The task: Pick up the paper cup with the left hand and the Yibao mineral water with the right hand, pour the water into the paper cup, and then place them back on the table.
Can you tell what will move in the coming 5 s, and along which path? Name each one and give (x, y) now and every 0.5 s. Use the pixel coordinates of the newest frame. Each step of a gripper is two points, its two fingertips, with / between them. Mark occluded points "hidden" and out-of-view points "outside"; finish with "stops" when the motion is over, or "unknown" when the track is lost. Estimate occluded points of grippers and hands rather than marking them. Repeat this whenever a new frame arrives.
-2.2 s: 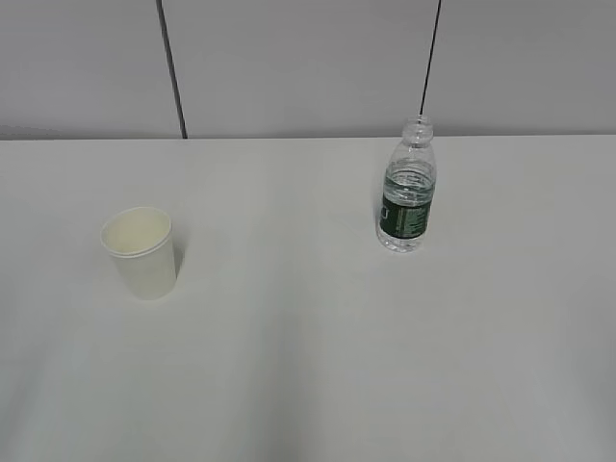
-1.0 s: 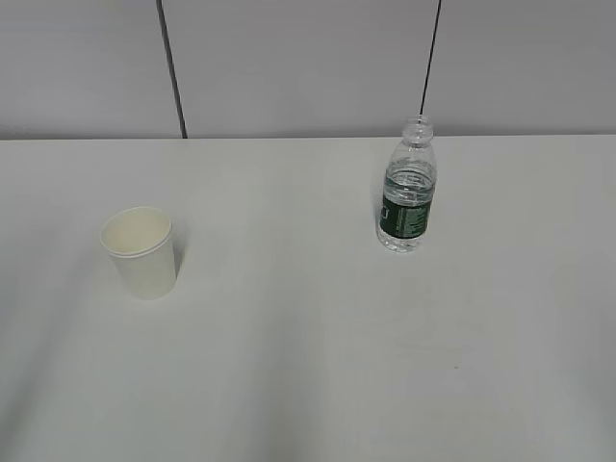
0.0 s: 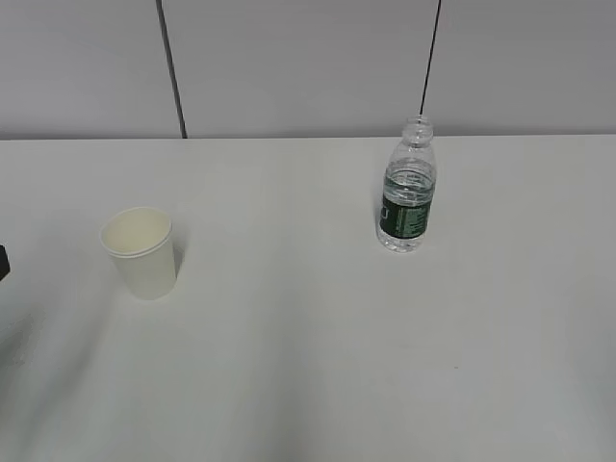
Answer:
robot's left gripper: outside outside/(54, 285) (54, 284)/(108, 291) (81, 283)/(133, 295) (105, 293)/(162, 303) (105, 281)/(163, 283) (98, 288)/(153, 289) (115, 283)/(167, 286) (117, 270)/(165, 277) (132, 248)/(177, 258) (135, 237)/(175, 246)

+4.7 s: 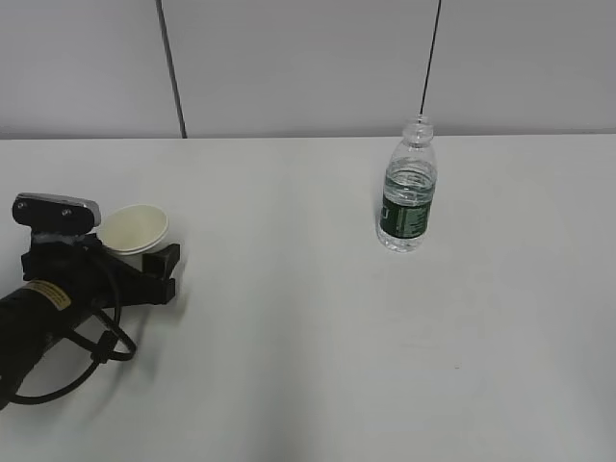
white paper cup: (139, 250) (139, 250) (139, 249) (150, 239) (170, 224) (185, 218) (189, 219) stops
robot's left gripper: (127, 244)/(171, 253) (136, 237)/(175, 246) (139, 238)/(173, 246) (153, 241)/(181, 249) (182, 204)/(208, 217) (199, 201)/(225, 219) (198, 206)/(224, 223) stops
robot's right gripper: outside outside outside outside outside outside outside (488, 210)/(539, 192) (416, 216)/(465, 202) (392, 212)/(438, 200) (374, 206)/(417, 195)

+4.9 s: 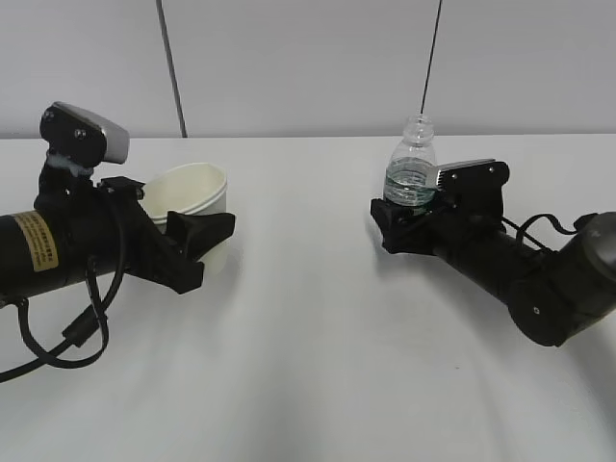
white paper cup: (190, 220) (190, 221) (190, 225) (190, 237) (190, 244) (193, 244) (195, 244) (193, 251) (190, 258) (190, 262) (190, 266)
clear water bottle with green label: (407, 188) (404, 187) (389, 191) (326, 157) (283, 142) (270, 152) (261, 160) (259, 161) (256, 161) stops
robot's left gripper: (199, 207)/(225, 224) (199, 208)/(226, 225) (199, 212)/(226, 228) (201, 227)/(226, 244) (198, 232)/(224, 248) (202, 230)/(227, 247) (205, 230)/(230, 248) (202, 238)/(227, 257) (199, 246)/(223, 266) (199, 249)/(223, 271) (197, 253)/(220, 276)
robot's right gripper: (378, 209)/(422, 198) (376, 202)/(408, 194) (362, 206)/(390, 194) (305, 171)/(334, 153) (251, 166)/(278, 140) (247, 166)/(268, 131) (251, 179)/(263, 138) (255, 171)/(262, 129) (258, 167)/(261, 125) (259, 165)/(259, 124) (259, 160)/(258, 120)

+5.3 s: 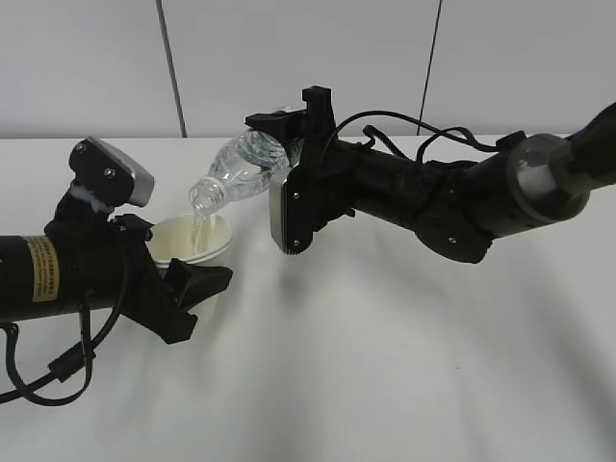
white paper cup: (190, 268) (192, 269) (194, 271) (194, 271) (194, 271) (194, 271) (194, 269) (183, 249) (172, 230) (170, 218) (188, 225)
clear water bottle with green label: (253, 161) (254, 161) (254, 160) (254, 160) (254, 160) (254, 159) (257, 156) (297, 145) (337, 133) (374, 131) (401, 150)
robot's left gripper: (197, 254)/(220, 277) (199, 255)/(221, 278) (203, 256)/(224, 281) (203, 256)/(224, 281) (203, 256)/(225, 281) (203, 256)/(225, 281) (202, 255)/(224, 279) (196, 239)/(221, 259) (161, 200)/(189, 213) (178, 203)/(204, 215) (196, 218)/(221, 230)
robot's right gripper: (259, 160)/(258, 120) (260, 159)/(258, 119) (262, 156)/(259, 117) (262, 155)/(259, 116) (262, 155)/(259, 116) (262, 155)/(258, 116) (261, 155)/(260, 115) (253, 147)/(271, 108) (286, 129)/(318, 107) (360, 166)/(396, 154) (377, 174)/(414, 164)

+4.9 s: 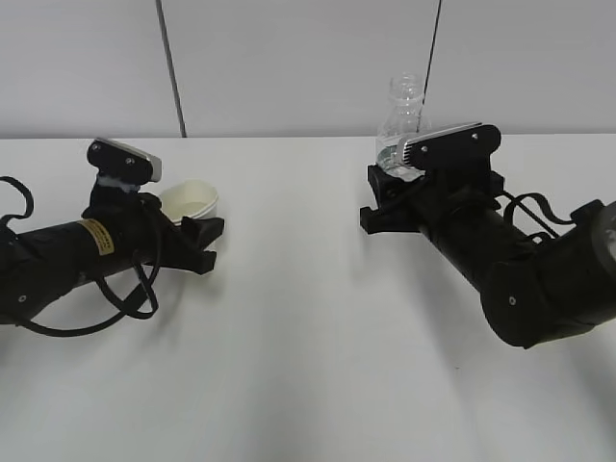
clear water bottle with green label: (400, 150) (402, 148) (405, 152) (412, 165) (418, 178) (417, 188) stops
robot's left gripper: (195, 215)/(219, 227) (192, 215)/(223, 229) (176, 229)/(211, 242) (146, 223)/(185, 237) (108, 168)/(152, 182) (101, 164)/(147, 176) (101, 165)/(147, 176) (90, 179)/(137, 190) (42, 247)/(99, 262) outside outside
robot's right gripper: (376, 175)/(414, 164) (377, 174)/(414, 163) (379, 172)/(417, 164) (385, 186)/(421, 181) (401, 198)/(435, 197) (386, 202)/(428, 195) (396, 222)/(440, 213) (418, 223)/(466, 211) (455, 255)/(508, 238) outside outside

